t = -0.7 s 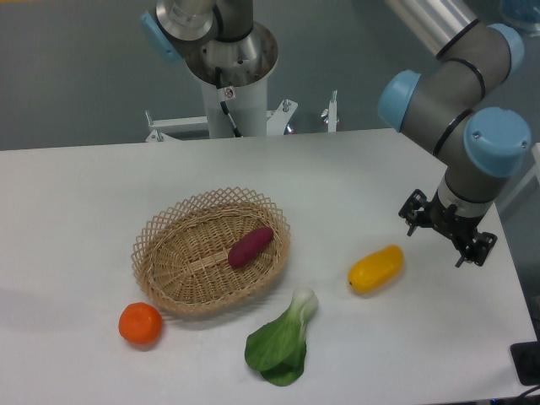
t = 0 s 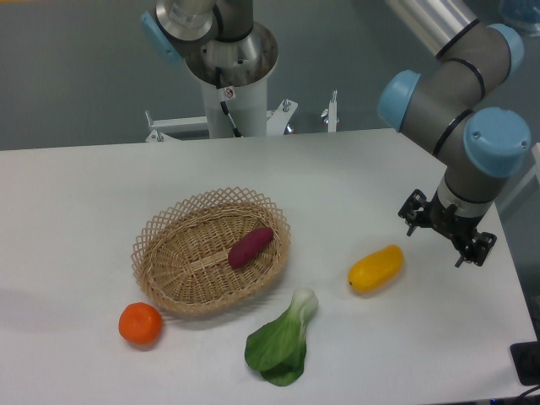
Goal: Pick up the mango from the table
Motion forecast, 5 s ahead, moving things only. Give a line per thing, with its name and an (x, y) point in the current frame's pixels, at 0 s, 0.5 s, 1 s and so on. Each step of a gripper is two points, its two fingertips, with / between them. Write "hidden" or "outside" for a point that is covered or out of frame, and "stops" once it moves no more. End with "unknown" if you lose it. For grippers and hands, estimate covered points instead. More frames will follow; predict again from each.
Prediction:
yellow mango: (375, 268) (375, 268) (375, 268) (375, 268) (375, 268) (375, 268) (376, 267) (376, 266) (376, 265) (395, 257) (410, 250)
gripper: (456, 261)/(412, 233) (447, 258)/(403, 230) (416, 254)/(376, 225) (404, 265)/(366, 237) (397, 271)/(360, 243) (390, 280)/(355, 251) (384, 280)/(350, 251) (375, 278)/(351, 257) (380, 278)/(361, 263) (403, 268)/(381, 254) (417, 261)/(393, 245)

